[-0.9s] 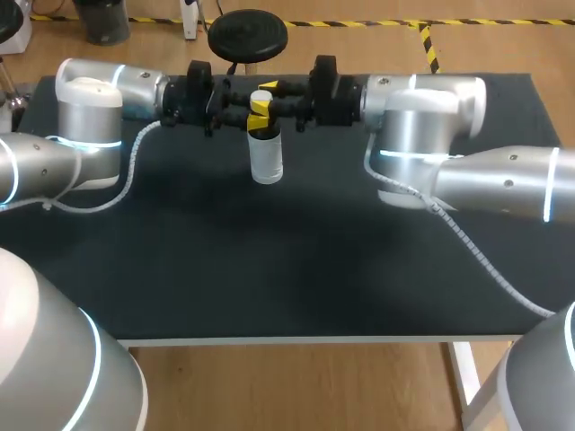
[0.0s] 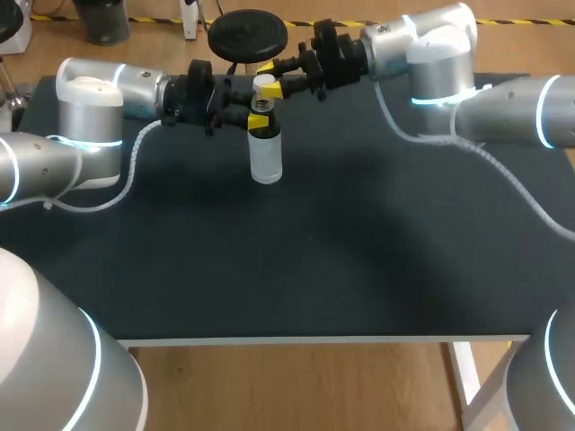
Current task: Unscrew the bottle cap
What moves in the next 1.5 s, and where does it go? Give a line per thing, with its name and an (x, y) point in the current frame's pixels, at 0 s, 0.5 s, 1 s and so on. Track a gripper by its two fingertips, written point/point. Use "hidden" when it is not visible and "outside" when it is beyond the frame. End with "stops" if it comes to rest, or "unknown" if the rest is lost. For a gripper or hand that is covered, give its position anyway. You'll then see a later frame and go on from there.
white bottle cap: (264, 84) (300, 91) (332, 120) (346, 149)
robot's right gripper: (259, 90)/(255, 78) (300, 95)/(297, 84) (327, 126)/(326, 115) (339, 154)/(342, 144)

